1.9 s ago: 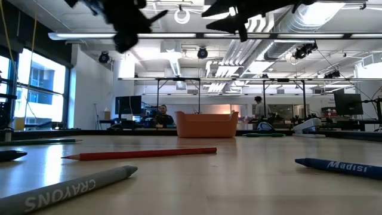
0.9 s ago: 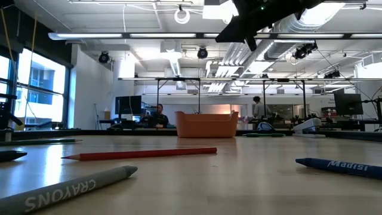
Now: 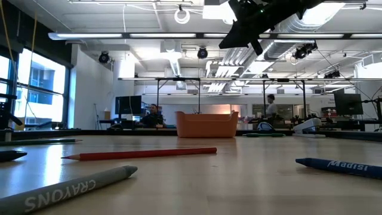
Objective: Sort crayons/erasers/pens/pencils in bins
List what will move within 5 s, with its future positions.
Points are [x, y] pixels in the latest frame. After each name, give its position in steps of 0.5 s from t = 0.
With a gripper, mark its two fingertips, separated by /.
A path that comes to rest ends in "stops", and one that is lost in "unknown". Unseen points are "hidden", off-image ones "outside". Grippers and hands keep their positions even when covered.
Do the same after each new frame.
blue crayon: [341, 167] [341, 167] [341, 167] [341, 167] [341, 167] [341, 167] [341, 167] [341, 167] [341, 167] [341, 167] [316, 151]
white bin: hidden [3, 105] [1, 96] stops
robot's left gripper: outside outside outside outside [54, 1]/[54, 1] [94, 63]/[94, 63] [108, 98]/[108, 98] [125, 91]/[125, 91] stops
robot's right gripper: [219, 47]/[219, 47] [219, 47]/[219, 47] [219, 47]/[219, 47] [219, 47]/[219, 47] [226, 48]/[226, 48] [228, 45]/[228, 45] [240, 49]/[240, 49] [308, 75]/[308, 75] [357, 116]/[371, 126] [331, 173]/[352, 174] [331, 174]/[334, 174]

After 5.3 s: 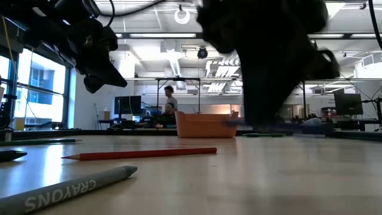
blue crayon: [278, 127] [220, 33] [211, 78] hidden hidden hidden hidden hidden hidden hidden hidden
green pencil: [39, 142] [39, 142] [39, 142] [39, 142] [39, 142] [39, 142] [39, 142] [39, 142] [39, 142] [62, 129] [100, 106]
robot's left gripper: [126, 85]/[126, 85] [128, 78]/[128, 78] [132, 79]/[132, 79] [130, 90]/[130, 90] [130, 98]/[130, 98] [109, 114]/[109, 114] [90, 124]/[92, 123] [76, 139]/[80, 140] [73, 145]/[74, 146] [77, 140]/[77, 140] [121, 105]/[121, 105]
robot's right gripper: [258, 130]/[260, 131] [218, 34]/[219, 35] [209, 77]/[210, 78] [211, 123]/[211, 123] [210, 125]/[213, 125] [198, 78]/[198, 78] [208, 64]/[208, 64] [209, 59]/[209, 59] [208, 59]/[208, 59] [209, 55]/[209, 55] [213, 52]/[213, 52]

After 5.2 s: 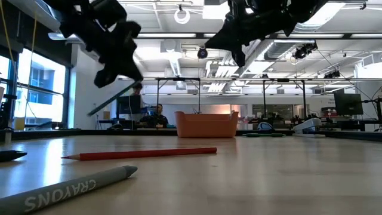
green pencil: [115, 97] [147, 67] [178, 37] [193, 26] [198, 28] [207, 32] [297, 28] [367, 23] hidden hidden hidden
robot's left gripper: [141, 82]/[141, 82] [168, 38]/[168, 38] [183, 28]/[183, 28] [194, 24]/[194, 24] [194, 25]/[194, 24] [183, 11]/[182, 2] [168, 24]/[168, 20] [166, 35]/[166, 35] stops
robot's right gripper: [205, 46]/[205, 46] [196, 30]/[197, 35] [189, 22]/[192, 38] [188, 22]/[192, 37] [190, 29]/[190, 30] [192, 27]/[193, 28] [277, 29]/[277, 29] outside outside outside outside

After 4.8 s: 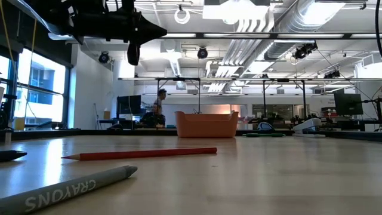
black pen: [10, 155] [10, 155] [10, 155] [10, 155] [10, 155] [10, 155] [14, 154] [18, 153] [33, 67] [10, 54] hidden
white bin: [1, 96] [1, 96] [1, 96] [1, 96] [1, 96] hidden hidden [10, 119] stops
robot's left gripper: [167, 32]/[167, 32] [166, 43]/[166, 42] [150, 65]/[150, 65] [111, 46]/[112, 46] [28, 81]/[35, 78] outside outside outside [14, 74]/[15, 73] outside outside
robot's right gripper: outside outside [377, 0]/[377, 0] [298, 14]/[298, 14] [292, 17]/[292, 17] [286, 20]/[286, 20] [281, 23]/[281, 23] [278, 26]/[278, 26] stops

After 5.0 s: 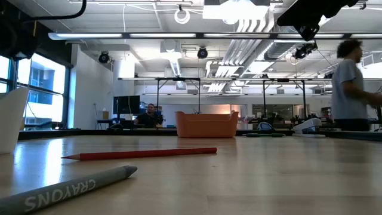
red pencil: [140, 154] [140, 154] [140, 154] [140, 154] [140, 154] [140, 154] [140, 154] [164, 134] [188, 114] [247, 84] [362, 42]
robot's left gripper: outside outside [54, 19]/[53, 18] [119, 10]/[119, 10] [108, 38]/[108, 38] [103, 34]/[103, 34] [104, 35]/[104, 35] [104, 37]/[104, 37] [104, 39]/[104, 39] [106, 42]/[106, 42] [110, 45]/[110, 45]
robot's right gripper: [277, 24]/[277, 24] [277, 24]/[277, 24] [255, 36]/[255, 36] [214, 46]/[214, 46] [191, 88]/[191, 88] [208, 131]/[206, 131] [203, 140]/[199, 139] [214, 164]/[211, 163] [228, 149]/[228, 149] [299, 49]/[299, 49] outside

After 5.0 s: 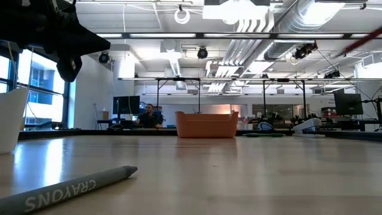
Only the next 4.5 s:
robot's left gripper: [110, 45]/[110, 45] [115, 49]/[115, 49] [116, 50]/[116, 49] [115, 50]/[115, 50] [107, 50]/[107, 50] [68, 58]/[68, 58] [82, 74]/[82, 74] [66, 65]/[66, 65] [1, 156]/[16, 145] outside
robot's right gripper: outside outside outside outside outside [276, 19]/[276, 19] [236, 39]/[236, 39] [244, 37]/[244, 37] [251, 40]/[251, 40] [251, 40]/[251, 40]

